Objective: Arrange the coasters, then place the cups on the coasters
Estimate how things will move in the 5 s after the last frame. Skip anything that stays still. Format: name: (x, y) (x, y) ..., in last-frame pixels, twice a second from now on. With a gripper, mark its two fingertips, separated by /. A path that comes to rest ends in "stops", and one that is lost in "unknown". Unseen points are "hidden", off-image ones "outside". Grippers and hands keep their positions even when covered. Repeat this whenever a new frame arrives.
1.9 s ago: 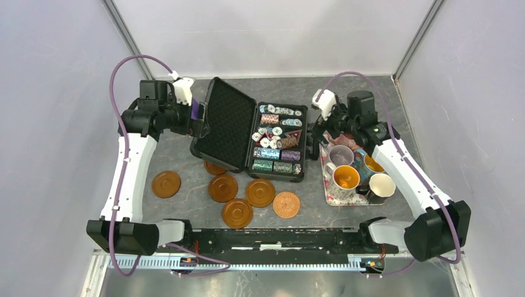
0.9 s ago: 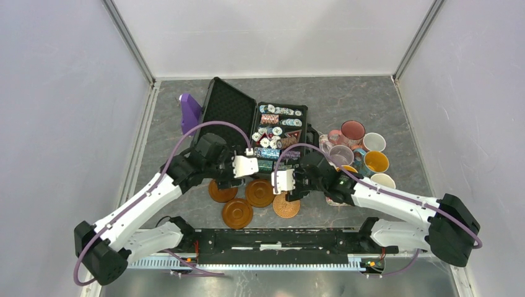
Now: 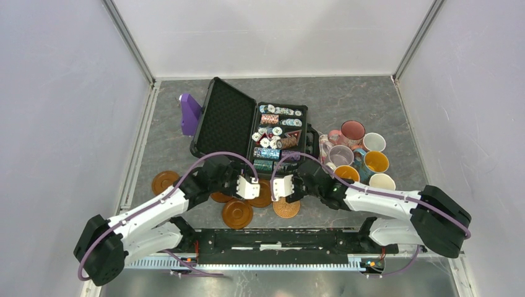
open black poker chip case: (253, 133) (253, 133) (254, 125) (256, 111) (257, 98) (258, 91) stops
robot's left gripper: (241, 164)/(239, 182) (240, 160)/(239, 174) (240, 159)/(239, 170) (241, 143)/(242, 154) (245, 125)/(247, 136) (244, 114)/(247, 126) (236, 100)/(244, 118) (216, 117)/(228, 137) (178, 167)/(195, 180) (156, 178)/(174, 184) (152, 177)/(170, 183)
robot's right gripper: (294, 183)/(293, 164) (295, 181)/(294, 163) (294, 178)/(294, 161) (295, 160)/(297, 145) (299, 138)/(302, 124) (300, 127)/(304, 114) (297, 121)/(305, 102) (289, 135)/(298, 111) (275, 181)/(276, 159) (240, 166)/(245, 147) (220, 159)/(226, 141)

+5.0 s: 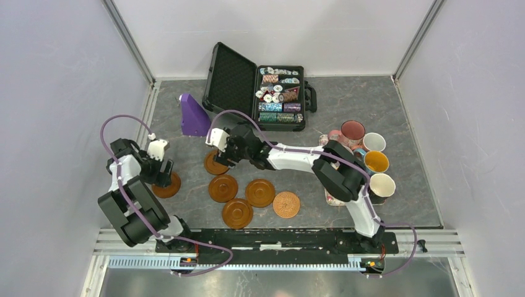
brown wooden coaster: (167, 184) (167, 185) (184, 180) (206, 169) (224, 159) (225, 159) (226, 159) (227, 158) stops
brown wooden coaster: (218, 162) (218, 162) (228, 159) (249, 157) (267, 156) (271, 156) stops
brown wooden coaster: (223, 188) (223, 188) (223, 188) (223, 188) (223, 188) (223, 188) (223, 188) (223, 185) (221, 181) (197, 174) (179, 167)
robot's left gripper: (152, 177)/(170, 183) (156, 178)/(171, 184) (176, 169)/(183, 175) (201, 155)/(208, 161) (220, 147)/(225, 154) (216, 137)/(226, 148) (209, 170)/(219, 183) (215, 165)/(222, 174) (209, 163)/(216, 171) (174, 159)/(183, 165) (167, 152)/(177, 157)
robot's right gripper: (221, 159)/(227, 141) (220, 160)/(225, 143) (231, 156)/(235, 145) (262, 153)/(265, 143) (271, 153)/(275, 143) (275, 154)/(279, 145) (275, 157)/(279, 147) (275, 157)/(279, 147) (275, 157)/(279, 147) (275, 157)/(279, 147) (271, 158)/(275, 148)

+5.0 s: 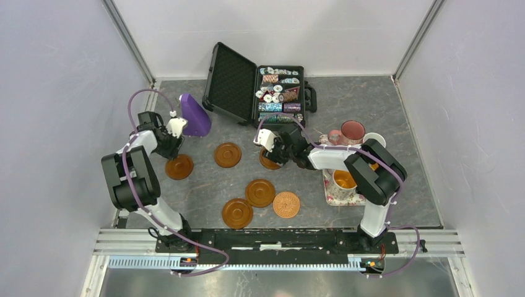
robot's left gripper: (167, 151)/(176, 156) (167, 145)/(176, 151) (166, 143)/(180, 150) (179, 145)/(193, 156) (220, 179)/(226, 197) (226, 182)/(231, 200) (205, 153)/(218, 164) (208, 147)/(222, 156) (214, 147)/(227, 156) (215, 149)/(225, 155) (209, 150)/(219, 156)
robot's right gripper: (271, 158)/(274, 148) (268, 156)/(271, 146) (268, 158)/(273, 146) (271, 162)/(275, 146) (279, 184)/(283, 168) (275, 187)/(278, 170) (274, 158)/(280, 144) (277, 152)/(285, 139) (273, 152)/(281, 140) (268, 155)/(274, 143) (264, 154)/(270, 143)

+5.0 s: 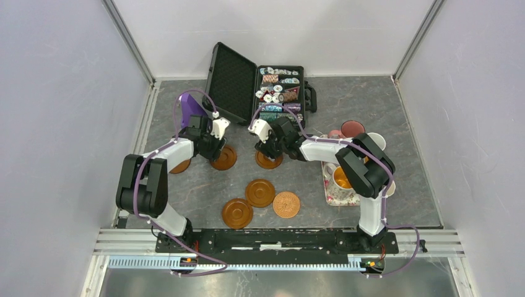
brown wooden coaster: (269, 157) (263, 157) (259, 158) stops
brown wooden coaster: (237, 213) (237, 213) (237, 213) (237, 213) (237, 213) (237, 213) (226, 206) (211, 202) (199, 200) stops
brown wooden coaster: (260, 193) (260, 193) (260, 193) (260, 193) (260, 193) (260, 193) (260, 193) (259, 193) (257, 193) (254, 194) (249, 195)
robot's left gripper: (209, 150)/(219, 156) (205, 151)/(215, 157) (204, 151)/(214, 157) (201, 142)/(215, 152) (220, 180)/(227, 198) (230, 190)/(233, 211) (231, 190)/(234, 208) (202, 188)/(207, 200) (190, 187)/(195, 199) (188, 181)/(195, 197) (193, 171)/(202, 187)
robot's right gripper: (264, 155)/(270, 143) (257, 156)/(263, 144) (253, 156)/(259, 145) (252, 156)/(259, 141) (273, 171)/(279, 153) (281, 177)/(287, 160) (280, 179)/(285, 161) (275, 189)/(277, 170) (273, 193)/(275, 174) (269, 198)/(269, 179) (260, 203)/(258, 185)

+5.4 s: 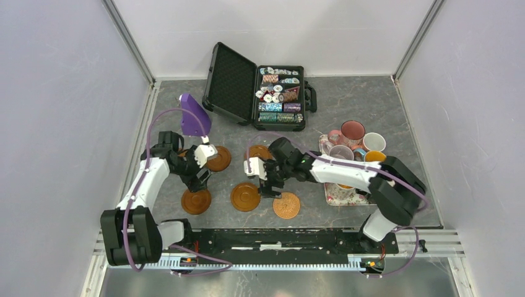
light orange woven coaster: (286, 205) (286, 205) (289, 201) (293, 193) (296, 188) stops
robot's left gripper: (198, 171)/(207, 187) (208, 170)/(217, 186) (207, 167)/(217, 183) (207, 166)/(218, 183) (207, 166)/(217, 182) (204, 153)/(216, 170) (201, 129)/(218, 143) (259, 149)/(265, 171) (316, 160)/(312, 180) (330, 160)/(324, 176) (333, 161)/(327, 177)
robot's right gripper: (263, 196)/(261, 176) (286, 202)/(284, 182) (288, 196)/(288, 179) (293, 187)/(293, 171) (294, 184)/(295, 167) (285, 172)/(287, 152) (295, 149)/(303, 125) (323, 128)/(341, 108) (342, 136)/(363, 121) (353, 136)/(376, 125) (354, 135)/(377, 126)

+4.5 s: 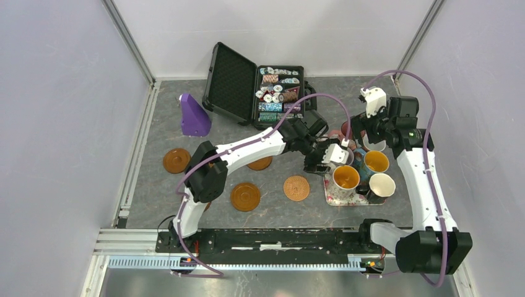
white patterned mug with orange inside: (344, 181) (344, 182) (344, 183) (344, 185) (343, 185) (342, 183) (324, 165) (277, 139) (248, 150) (254, 151) (257, 149)
robot's left gripper: (331, 160)/(325, 176) (333, 162)/(327, 177) (330, 167)/(326, 177) (329, 175)/(326, 183) (329, 177)/(327, 186) (329, 179)/(329, 183) (316, 168)/(317, 173) (253, 136)/(255, 139) (236, 158)/(239, 161) (246, 153)/(249, 156) (246, 154)/(249, 157)
robot's right gripper: (353, 136)/(376, 126) (354, 135)/(377, 125) (354, 134)/(376, 125) (354, 131)/(377, 122) (356, 129)/(379, 120) (357, 129)/(380, 120) (355, 129)/(377, 120) (352, 127)/(374, 118) (350, 132)/(370, 124) (355, 122)/(376, 112) (355, 122)/(377, 112)

